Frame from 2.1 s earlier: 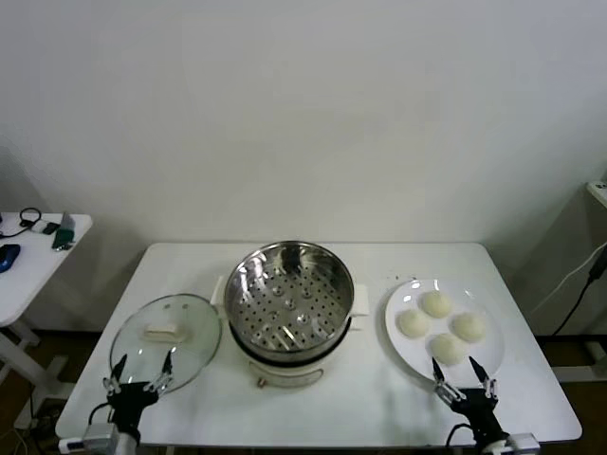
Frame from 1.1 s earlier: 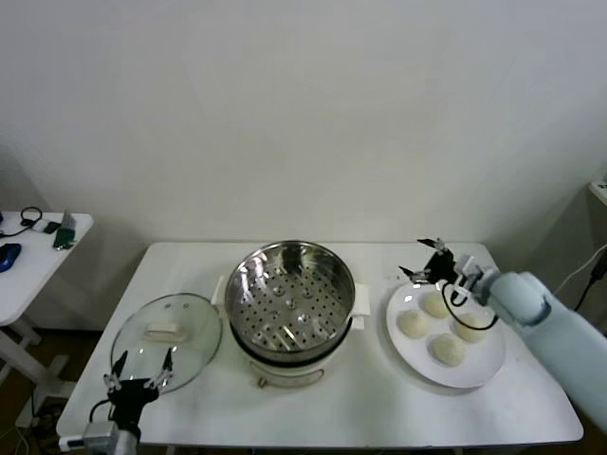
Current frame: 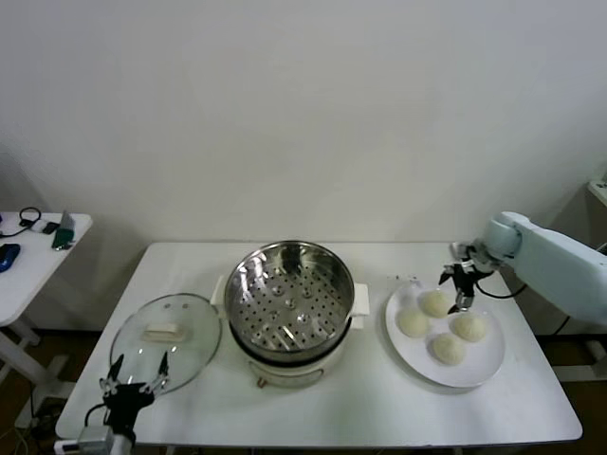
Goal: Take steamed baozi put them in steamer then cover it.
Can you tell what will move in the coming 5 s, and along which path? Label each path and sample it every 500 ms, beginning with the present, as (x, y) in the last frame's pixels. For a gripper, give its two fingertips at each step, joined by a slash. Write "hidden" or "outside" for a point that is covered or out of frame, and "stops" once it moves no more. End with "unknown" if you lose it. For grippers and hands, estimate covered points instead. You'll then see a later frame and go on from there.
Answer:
white baozi: (436, 303) (435, 303) (424, 273) (381, 248) (319, 254) (296, 275) (290, 277) stops
robot's right gripper: (443, 289)/(451, 318) (440, 293)/(447, 317) (431, 268)/(440, 290) (348, 219)/(370, 239) (297, 262)/(325, 270) (284, 274)/(310, 278) (289, 258)/(324, 268) (394, 237)/(417, 268) (439, 289)/(451, 324) (425, 304)/(433, 337) (415, 303)/(422, 335)

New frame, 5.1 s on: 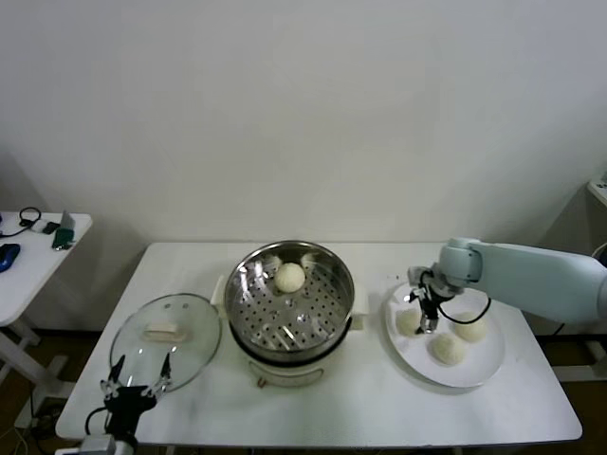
white baozi: (411, 322) (407, 291) (403, 260) (340, 258) (274, 269) (257, 297) stops
robot's left gripper: (126, 353)/(170, 351) (127, 354)/(171, 352) (127, 351)/(171, 350) (127, 346)/(171, 344) (123, 343)/(168, 341) (122, 344)/(167, 341) (122, 342)/(167, 340) (124, 340)/(169, 338) (127, 339)/(172, 337) (127, 345)/(172, 342) (123, 347)/(168, 344)
robot's right gripper: (415, 305)/(421, 335) (417, 307)/(421, 326) (403, 243)/(407, 263) (314, 225)/(320, 247) (267, 271)/(274, 291) (262, 286)/(270, 307) (264, 271)/(276, 304) (364, 248)/(379, 281) (451, 297)/(468, 332) (459, 320)/(474, 356) (448, 328)/(461, 363)

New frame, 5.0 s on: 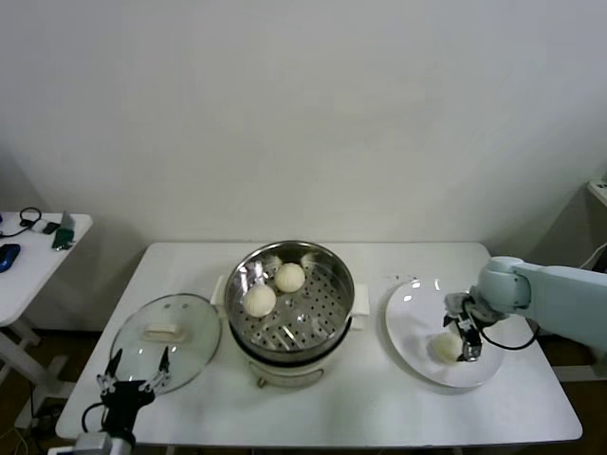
white baozi: (448, 349) (447, 347) (441, 327) (387, 314) (321, 303) (293, 317) (291, 330) stops
robot's right gripper: (448, 328)/(461, 363) (446, 334)/(456, 363) (439, 317)/(449, 340) (360, 227)/(381, 246) (286, 280)/(316, 287) (285, 320)/(314, 322) (281, 332)/(312, 333) (294, 302)/(333, 312) (398, 252)/(424, 283) (466, 278)/(484, 310) (475, 298)/(490, 330)

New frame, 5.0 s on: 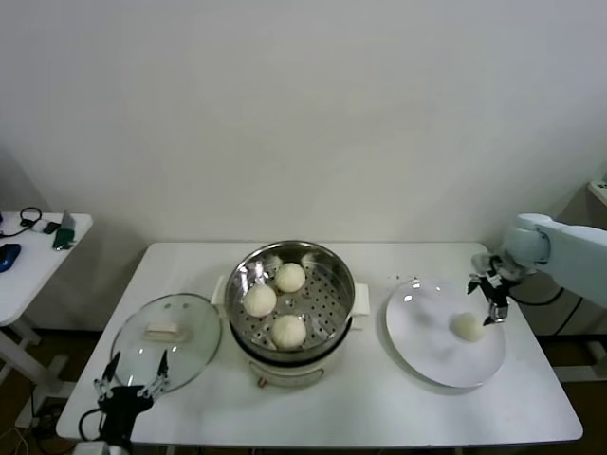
white baozi: (469, 326) (469, 326) (468, 320) (442, 281) (371, 255) (328, 275) (322, 294) (320, 302) stops
robot's left gripper: (121, 350)/(167, 348) (121, 353)/(167, 351) (120, 353)/(166, 351) (125, 349)/(170, 347) (125, 345)/(171, 343) (120, 343)/(166, 340) (117, 343)/(164, 340) (116, 339)/(162, 336) (123, 328)/(170, 326) (120, 320)/(167, 319) (112, 313)/(160, 317)
robot's right gripper: (475, 298)/(490, 330) (473, 310)/(487, 342) (472, 314)/(482, 339) (443, 264)/(451, 289) (356, 235)/(365, 263) (328, 268)/(339, 294) (323, 286)/(335, 313) (323, 250)/(335, 285) (351, 164)/(337, 196) (417, 176)/(390, 197) (468, 258)/(435, 270)

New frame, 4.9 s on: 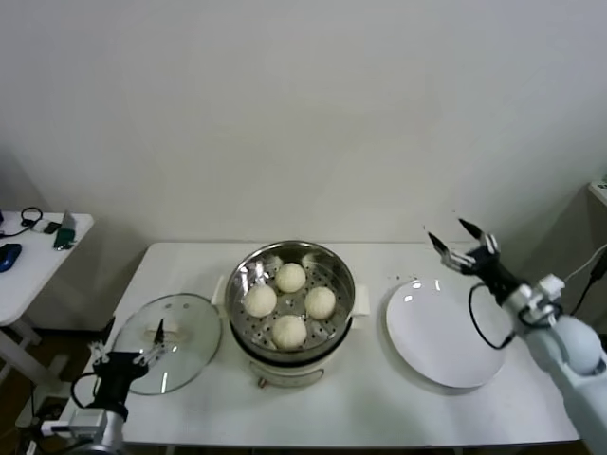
glass lid with white handle: (166, 343) (166, 343) (166, 343) (166, 343) (166, 343) (166, 343) (166, 343) (165, 344) (144, 318) (154, 278) (215, 274)
robot's left gripper: (115, 314)/(163, 317) (97, 311)/(143, 323) (108, 323)/(135, 340) (129, 327)/(146, 346) (143, 314)/(155, 334) (151, 305)/(161, 325) (155, 313)/(159, 323) (158, 317)/(159, 319) (131, 291)/(132, 293) (129, 240)/(131, 243) (203, 240)/(205, 243)
robot's right gripper: (463, 235)/(431, 249) (468, 325)/(433, 332) (464, 350)/(428, 353) (467, 362)/(429, 364) (467, 369)/(429, 370) (469, 373)/(431, 374) (468, 376)/(431, 376) (467, 375)/(430, 374) (470, 375)/(432, 375) (472, 373)/(433, 373) (461, 368)/(423, 368)

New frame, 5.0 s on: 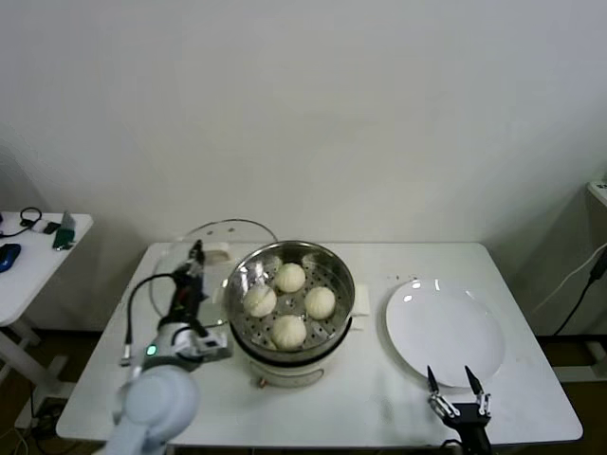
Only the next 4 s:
glass lid with white handle: (215, 274) (285, 289) (292, 294) stops
robot's left gripper: (203, 240)/(205, 243) (272, 250)/(273, 253) (282, 256)/(282, 258) (282, 259)/(283, 262) (281, 261)/(281, 264) (280, 262)/(281, 264) (281, 259)/(284, 272) (278, 255)/(292, 284) (215, 259)/(253, 281)
robot's right gripper: (461, 368)/(423, 368) (458, 362)/(420, 363) (459, 360)/(422, 360) (460, 359)/(423, 359) (461, 360)/(424, 360) (462, 359)/(424, 359) (462, 358)/(424, 358) (462, 359)/(425, 358) (464, 353)/(426, 352)

